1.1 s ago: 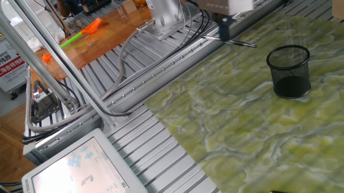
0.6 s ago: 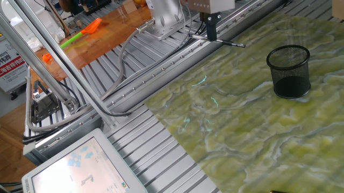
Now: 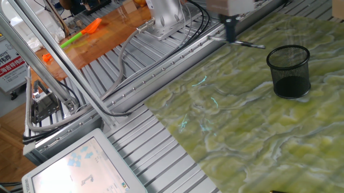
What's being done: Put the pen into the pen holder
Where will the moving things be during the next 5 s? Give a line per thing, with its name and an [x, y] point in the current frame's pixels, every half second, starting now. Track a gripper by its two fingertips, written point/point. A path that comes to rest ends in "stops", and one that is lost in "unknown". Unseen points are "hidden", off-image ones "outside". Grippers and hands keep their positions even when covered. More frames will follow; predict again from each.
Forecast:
black and silver pen: [237, 42] [242, 40] [238, 39] [236, 38] [238, 37] [247, 40] [256, 43] [261, 47] [266, 53] [267, 58] [268, 63]
robot gripper: [231, 42]/[232, 40] [236, 40]/[238, 38] [233, 39]/[234, 36] [231, 39]/[233, 37] [234, 38]/[236, 35] [243, 39]/[245, 39] [251, 41]/[255, 42] [256, 46]/[261, 47] [260, 52]/[266, 53] [262, 57]/[267, 59] [264, 63]/[270, 65]

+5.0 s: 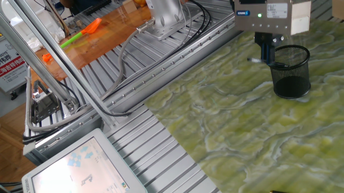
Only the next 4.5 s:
black and silver pen: [268, 63] [270, 68] [273, 64] [275, 61] [277, 60] [279, 64] [281, 67] stops
robot gripper: [264, 63]/[270, 65] [267, 68]/[273, 69] [268, 64]/[274, 65] [270, 61]/[275, 62] [270, 59]/[276, 59] [269, 59]/[277, 59] [268, 59]/[277, 59] [263, 55]/[279, 56] [253, 44]/[283, 48] [242, 50]/[272, 56]

